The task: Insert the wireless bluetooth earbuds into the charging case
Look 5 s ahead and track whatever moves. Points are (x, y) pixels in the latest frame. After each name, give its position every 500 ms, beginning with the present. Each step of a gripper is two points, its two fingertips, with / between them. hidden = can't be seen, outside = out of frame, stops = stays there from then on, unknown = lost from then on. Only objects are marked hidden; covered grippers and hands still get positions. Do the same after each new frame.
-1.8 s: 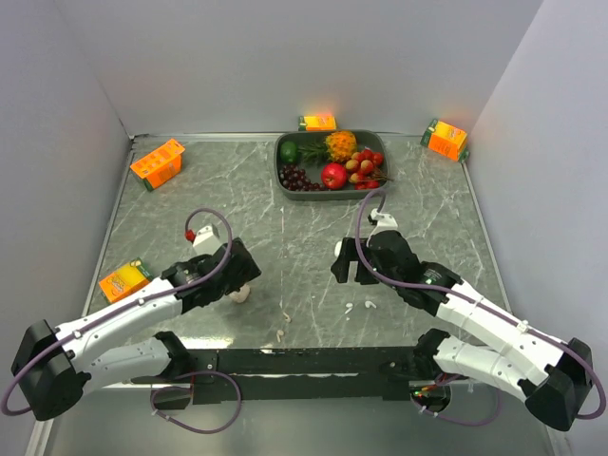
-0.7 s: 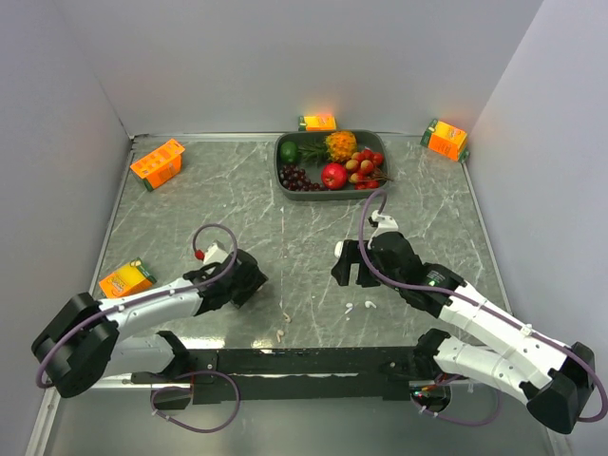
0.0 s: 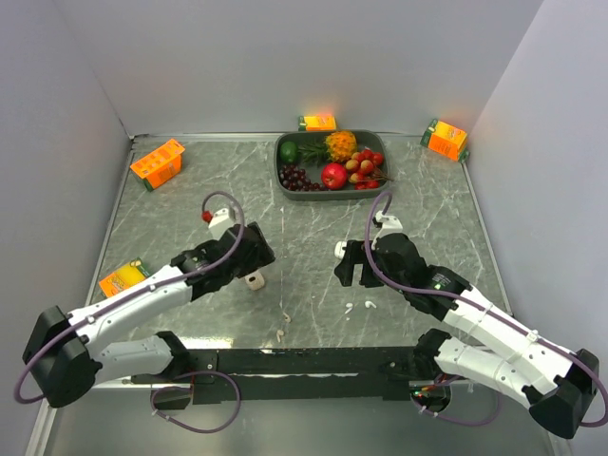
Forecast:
beige charging case: (255, 280) (255, 280) (258, 278) (266, 270) (269, 261) hidden hidden hidden hidden hidden hidden
robot's left gripper: (242, 266)/(271, 253) (235, 275)/(267, 276) (245, 285)/(264, 280) (267, 275)/(278, 266) (266, 265)/(272, 253) (252, 276)/(269, 252) (247, 279)/(279, 276) (243, 277)/(275, 274) (251, 267)/(275, 265) (252, 268)/(273, 267) (249, 269)/(266, 268)

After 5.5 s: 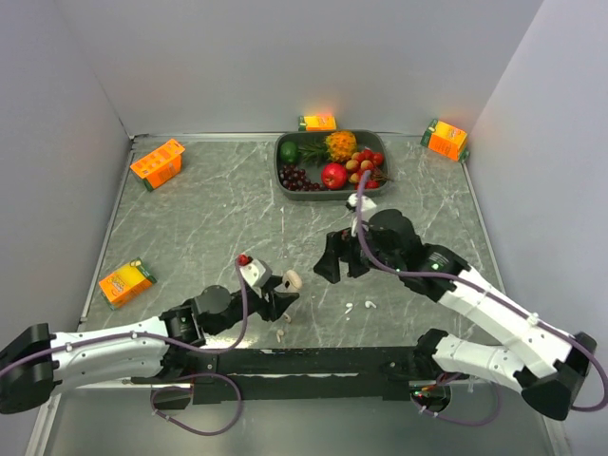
robot's left gripper: (286, 280)/(298, 293) (286, 279)/(298, 293) (284, 277)/(296, 291) (281, 277)/(294, 291) (278, 275)/(292, 289) (276, 275)/(290, 288) (277, 274)/(291, 288) (278, 273)/(291, 287) (277, 273)/(291, 286) (274, 268)/(296, 291) (283, 274)/(296, 289)
robot's right gripper: (315, 268)/(339, 258) (296, 286)/(318, 274) (289, 284)/(311, 274) (290, 282)/(312, 272) (292, 278)/(315, 268) (293, 272)/(316, 263) (282, 276)/(300, 268) (284, 278)/(296, 272) (285, 276)/(289, 274) (285, 279)/(289, 276) (285, 284)/(289, 281)

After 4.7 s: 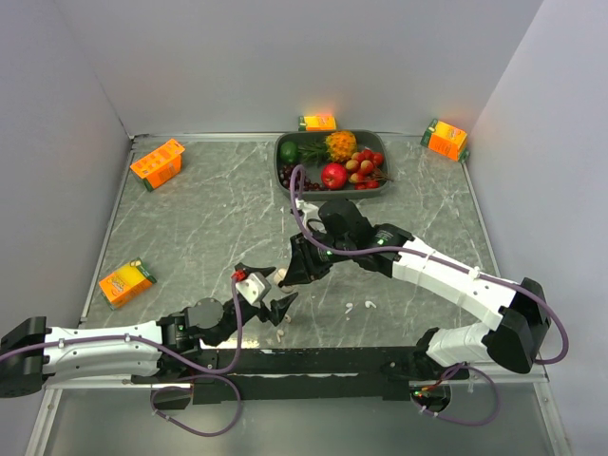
beige charging case: (283, 277) (283, 279) (282, 279) (282, 281) (282, 281) (282, 278) (287, 273) (291, 268) (305, 262) (320, 267) (315, 279)
robot's left gripper: (276, 268)/(298, 292) (283, 273)/(297, 290) (282, 272)/(296, 289) (282, 273)/(295, 290) (279, 274)/(292, 290) (278, 272)/(292, 289) (282, 271)/(295, 288) (279, 267)/(299, 291) (274, 267)/(298, 291) (293, 277)/(305, 307) (306, 279)/(306, 303)
robot's right gripper: (285, 282)/(289, 279) (285, 284)/(290, 281) (282, 281)/(297, 271) (284, 277)/(300, 268) (293, 270)/(309, 263) (289, 271)/(302, 265) (290, 273)/(293, 272) (295, 272)/(295, 272) (310, 250)/(310, 250) (328, 259)/(328, 258) (318, 271)/(318, 270)

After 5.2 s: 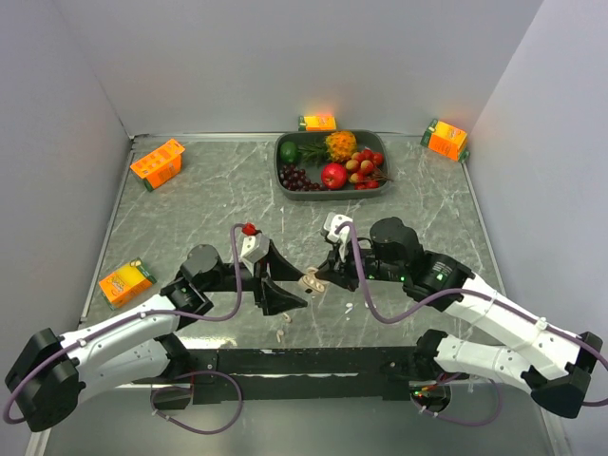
beige charging case: (313, 282) (303, 288) (300, 288) (299, 288) (298, 287) (298, 285) (297, 283) (296, 282) (282, 280) (265, 276) (249, 269)
robot's left gripper: (306, 279)/(306, 303) (308, 288)/(308, 309) (307, 289)/(307, 304) (307, 286)/(307, 305) (306, 288)/(306, 303) (307, 292)/(307, 300) (305, 289)/(306, 297) (304, 289)/(305, 298) (299, 288)/(300, 297) (276, 280)/(279, 287) (252, 266)/(256, 271)
robot's right gripper: (316, 273)/(316, 272) (306, 279)/(306, 278) (301, 279)/(301, 278) (300, 280)/(301, 279) (300, 278)/(300, 277) (298, 283)/(302, 270) (303, 275)/(313, 254) (299, 273)/(307, 258) (309, 272)/(319, 255) (318, 298)/(328, 293) (288, 317)/(300, 309)

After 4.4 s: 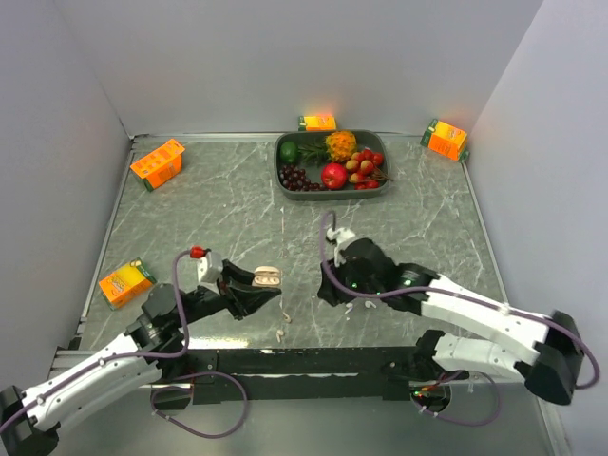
beige charging case: (267, 276) (251, 269) (235, 262) (234, 262) (235, 262) (237, 261) (240, 262) (243, 264) (243, 265) (242, 266) (235, 265)
beige earbud: (286, 316) hidden hidden hidden hidden hidden hidden hidden (297, 287) hidden hidden
robot's left gripper: (278, 280)/(280, 288) (253, 266)/(257, 272) (247, 264)/(252, 269) (246, 264)/(251, 268) (246, 264)/(251, 269) (246, 264)/(251, 269) (251, 264)/(256, 269) (256, 268)/(261, 273) (255, 268)/(260, 273) (253, 268)/(258, 273) (247, 267)/(251, 272)
robot's right gripper: (318, 294)/(328, 288) (290, 315)/(302, 308) (281, 319)/(294, 312) (284, 318)/(294, 313) (282, 319)/(289, 316) (298, 311)/(298, 311) (315, 278)/(315, 278) (315, 272)/(320, 266) (318, 255)/(329, 249) (300, 296)/(319, 284) (287, 311)/(299, 304)

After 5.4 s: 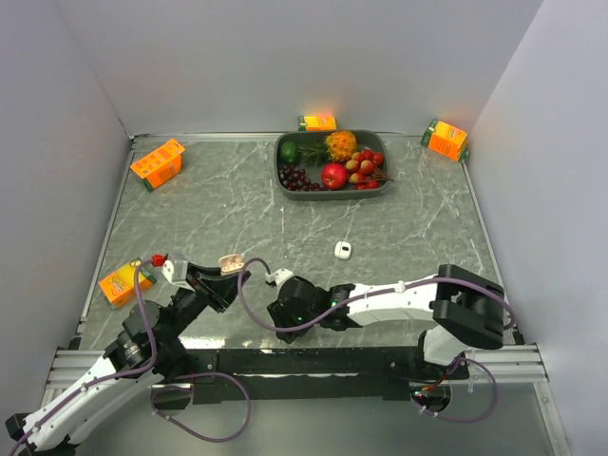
beige charging case: (231, 264) (231, 264) (231, 264) (232, 264) (241, 260) (257, 258) (264, 264) (270, 269) (272, 269) stops
beige earbud: hidden hidden hidden hidden (313, 272) (327, 245) (321, 246) (315, 249) (319, 241) (322, 231) (325, 219)
robot's left gripper: (243, 266)/(248, 270) (244, 267)/(249, 271) (244, 267)/(249, 271) (244, 267)/(249, 271) (251, 264)/(256, 268) (267, 262)/(272, 267) (277, 270)/(281, 276) (281, 275)/(284, 282) (281, 275)/(284, 282) (284, 273)/(287, 280) (283, 269)/(287, 276)
robot's right gripper: (277, 335)/(288, 326) (274, 335)/(283, 327) (278, 332)/(281, 330) (296, 319)/(298, 318) (316, 270)/(319, 269) (332, 240)/(335, 239) (329, 236)/(332, 235) (317, 245)/(319, 244) (321, 240)/(323, 239) (327, 227)/(329, 226) (327, 213)/(329, 212)

